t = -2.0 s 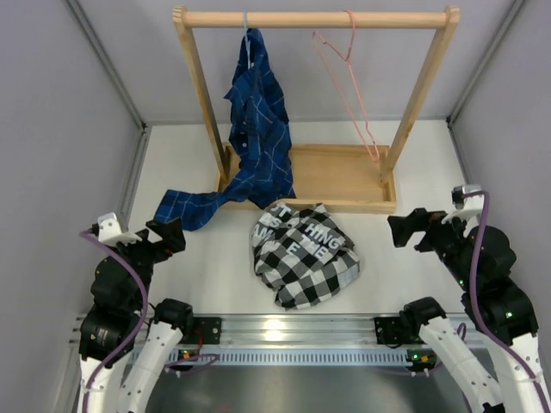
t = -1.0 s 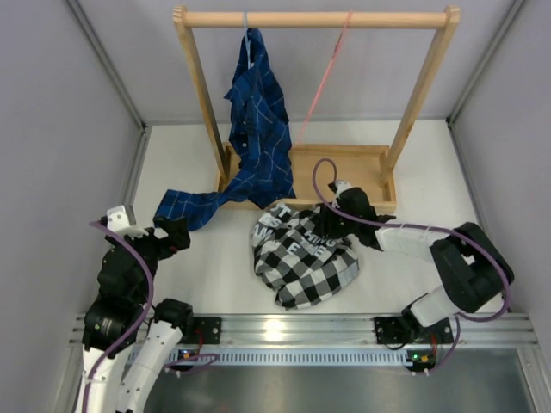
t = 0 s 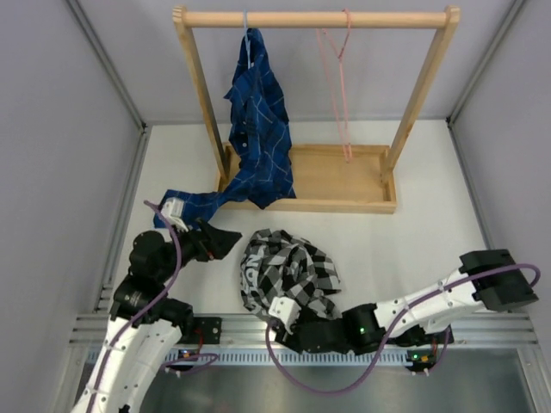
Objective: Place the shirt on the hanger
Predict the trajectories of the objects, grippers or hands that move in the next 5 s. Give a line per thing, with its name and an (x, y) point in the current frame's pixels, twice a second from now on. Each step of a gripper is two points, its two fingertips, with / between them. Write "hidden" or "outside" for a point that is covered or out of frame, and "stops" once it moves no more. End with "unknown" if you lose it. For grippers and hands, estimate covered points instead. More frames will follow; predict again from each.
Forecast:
black-and-white checkered shirt: (288, 277) (290, 288) (290, 288) (292, 283) (301, 259) (302, 271) (303, 282) (303, 281) (303, 273) (299, 267) (295, 262)
pink wire hanger: (337, 85) (349, 89) (342, 87) (340, 86) (339, 83) (339, 84) (338, 85) (335, 84) (342, 88) stops
robot's left gripper: (220, 234)/(239, 233) (192, 226)/(217, 227) (194, 228)/(219, 229) (196, 228)/(221, 229) (225, 191)/(244, 200) (278, 239)/(300, 250) (289, 230)/(308, 243) (295, 234)/(305, 244) (287, 216)/(287, 216) (280, 213)/(280, 214) (271, 210)/(271, 210)
robot's right gripper: (278, 334)/(284, 316) (295, 277)/(320, 260) (300, 282)/(321, 277) (300, 264)/(301, 264) (315, 208)/(316, 207) (333, 267)/(333, 266) (333, 278)/(333, 276) (334, 272)/(334, 270) (322, 266)/(337, 250) (320, 259)/(342, 252) (321, 270)/(333, 269)

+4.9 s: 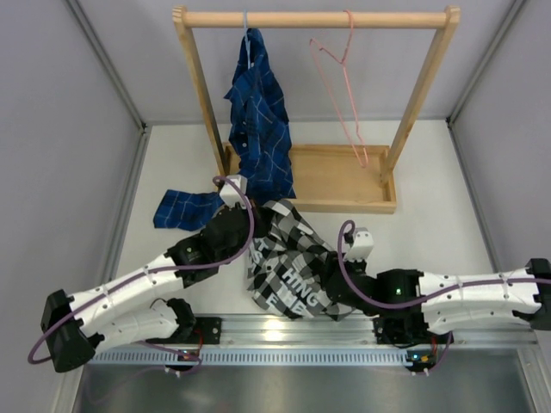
black-and-white checkered shirt: (294, 262) (297, 259) (284, 189) (289, 234) (289, 252) (287, 255) (290, 255) (297, 255) stops
robot's left gripper: (272, 210)/(272, 210) (266, 210)/(266, 210) (228, 135)/(228, 135) (291, 197)/(292, 197) (281, 226)/(281, 225) (296, 231)/(297, 231) (301, 233)/(301, 233) (324, 238)/(326, 240) (316, 235)/(326, 244) (326, 241)/(326, 241) (313, 238)/(313, 238)
robot's right gripper: (320, 269)/(336, 268) (323, 249)/(324, 249) (333, 148)/(334, 147) (356, 206)/(357, 205) (349, 251)/(356, 249) (321, 247)/(345, 229) (327, 223)/(327, 222) (347, 215)/(348, 215) (354, 223)/(355, 223) (347, 227)/(356, 223) (373, 164)/(414, 153)

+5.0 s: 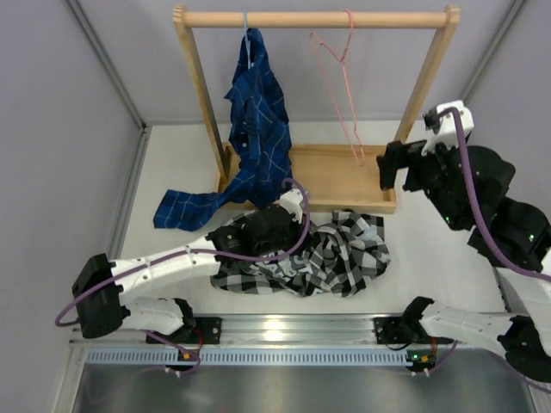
pink wire hanger: (341, 89) (345, 89) (342, 89) (340, 86) (356, 81) (367, 134) (369, 210) (373, 262) (373, 260) (368, 255) (371, 259)
robot's left gripper: (312, 239)/(313, 239) (312, 246)/(313, 246) (313, 250)/(313, 250) (311, 254)/(311, 254) (311, 255)/(311, 255) (300, 236)/(301, 236) (294, 216)/(294, 216) (298, 213)/(298, 213) (304, 217)/(304, 217) (300, 219)/(300, 219) (304, 225)/(304, 225)
robot's right gripper: (377, 157)/(419, 146) (343, 122)/(370, 112) (348, 125)/(355, 122) (351, 124)/(352, 124) (360, 106)/(362, 106) (376, 161)/(377, 160) (391, 258)/(392, 257) (396, 299)/(397, 299) (392, 293)/(393, 292) stops

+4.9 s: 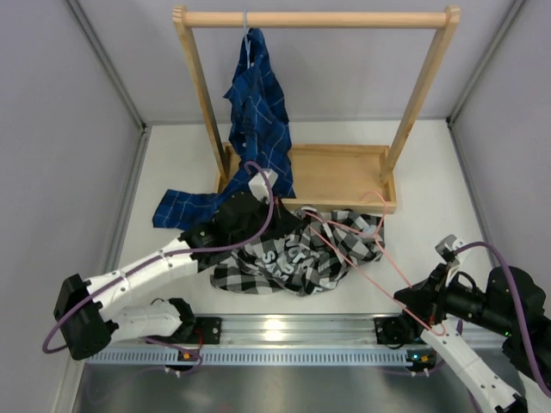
pink wire hanger: (374, 260) (353, 257) (342, 244) (338, 228) (326, 231) (319, 228) (320, 219) (327, 220) (326, 227) (326, 233) (324, 240)
robot's left gripper: (301, 222)/(301, 222) (320, 236)/(320, 236) (334, 263)/(334, 264) (305, 227)/(305, 227) (294, 228)/(294, 228) (317, 224)/(317, 225) (317, 222)/(320, 224) (291, 180)/(322, 214) (315, 172)/(318, 213) (320, 206)/(316, 239) (321, 218)/(319, 235)
robot's right gripper: (394, 293)/(395, 293) (377, 295)/(377, 294) (365, 281)/(366, 280) (375, 263)/(375, 262) (353, 274)/(353, 273) (342, 255)/(342, 254) (345, 254)/(345, 253) (348, 255)/(349, 254) (348, 259)/(348, 258) (350, 266)/(350, 265) (351, 272)/(351, 271)

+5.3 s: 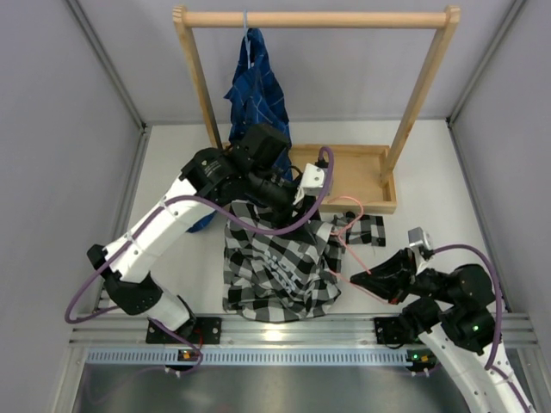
black-and-white checkered shirt: (285, 261) (284, 262) (284, 263) (283, 265) (284, 263) (285, 262) (284, 262) (285, 260) (289, 254) (296, 247) (299, 243)
pink wire hanger: (323, 245) (319, 246) (313, 244) (299, 235) (288, 218) (289, 213) (285, 217) (276, 226) (271, 228) (285, 221) (292, 221)
robot's left gripper: (319, 222)/(315, 243) (317, 230)/(314, 244) (313, 242)/(312, 245) (297, 228)/(297, 232) (281, 208)/(283, 210) (281, 211)/(283, 213) (282, 213)/(284, 215) (260, 228)/(261, 230) (252, 233)/(254, 235) (267, 221)/(269, 223) (283, 229)/(286, 231)
robot's right gripper: (351, 277)/(351, 277) (350, 280)/(350, 279) (349, 278)/(349, 275) (371, 258)/(388, 233) (335, 249)/(342, 245) (319, 252)/(324, 251) (315, 248)/(316, 247) (341, 194)/(342, 194) (337, 181)/(338, 181) (350, 173)/(351, 173) (351, 170)/(352, 170)

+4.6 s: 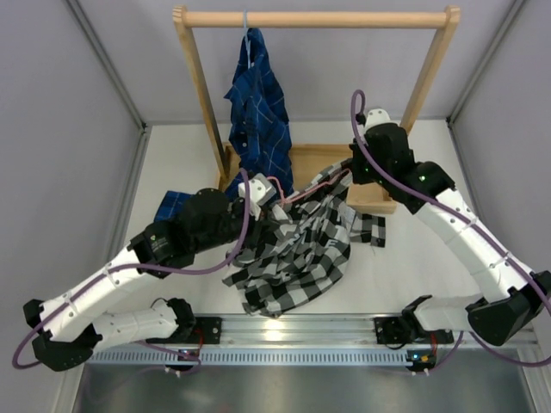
black-and-white checkered shirt: (298, 245) (300, 243) (301, 241) (304, 232) (302, 238) (308, 264) (318, 279) (322, 277) (335, 262) (344, 263) (342, 256)
pink wire hanger: (290, 219) (293, 222) (307, 209) (312, 195) (306, 207) (318, 248) (335, 272) (346, 263) (377, 238) (380, 231) (387, 219)
robot's left gripper: (277, 223)/(279, 226) (280, 222)/(283, 224) (301, 203)/(304, 205) (305, 199)/(308, 201) (291, 202)/(294, 204) (317, 258)/(317, 261) (328, 273)/(328, 276) (292, 197)/(310, 230) (246, 224)/(268, 246) (255, 232)/(272, 259) (261, 227)/(275, 260)
robot's right gripper: (352, 167)/(353, 167) (351, 177)/(352, 177) (310, 224)/(311, 223) (315, 225)/(315, 225) (336, 255)/(349, 241) (358, 258)/(366, 228) (327, 256)/(327, 254) (335, 235)/(335, 234) (372, 204)/(372, 203) (366, 198)/(367, 197) (381, 179)/(382, 178)

